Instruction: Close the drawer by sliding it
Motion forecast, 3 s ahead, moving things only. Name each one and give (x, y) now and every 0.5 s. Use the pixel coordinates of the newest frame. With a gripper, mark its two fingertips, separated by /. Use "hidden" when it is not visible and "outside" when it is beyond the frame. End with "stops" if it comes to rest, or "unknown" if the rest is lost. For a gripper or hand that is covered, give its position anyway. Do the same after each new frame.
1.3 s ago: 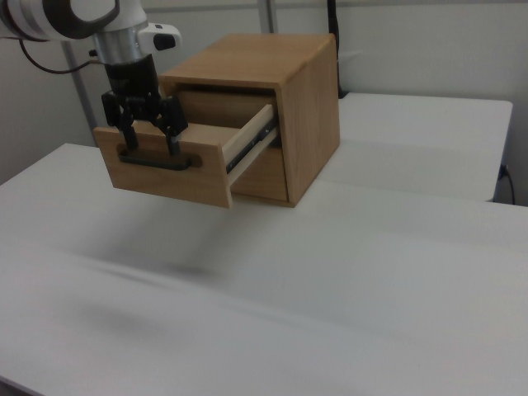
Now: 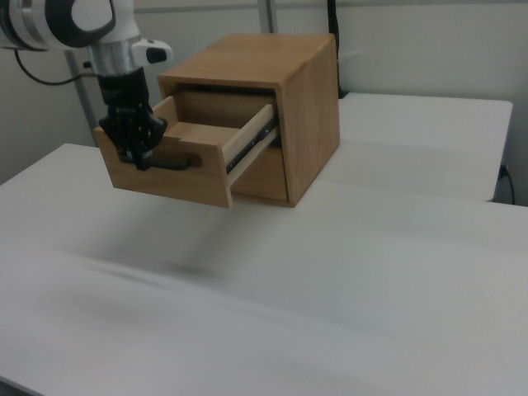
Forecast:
wooden drawer with black handle: (193, 147) (206, 137) (217, 127) (228, 116) (238, 106) (242, 102) (242, 102)
gripper: (145, 170)/(141, 169) (154, 172)/(154, 172) (187, 139)/(187, 139) (212, 121)/(212, 121) (214, 122)/(213, 121) (161, 156)/(148, 153) (175, 162)/(142, 153)

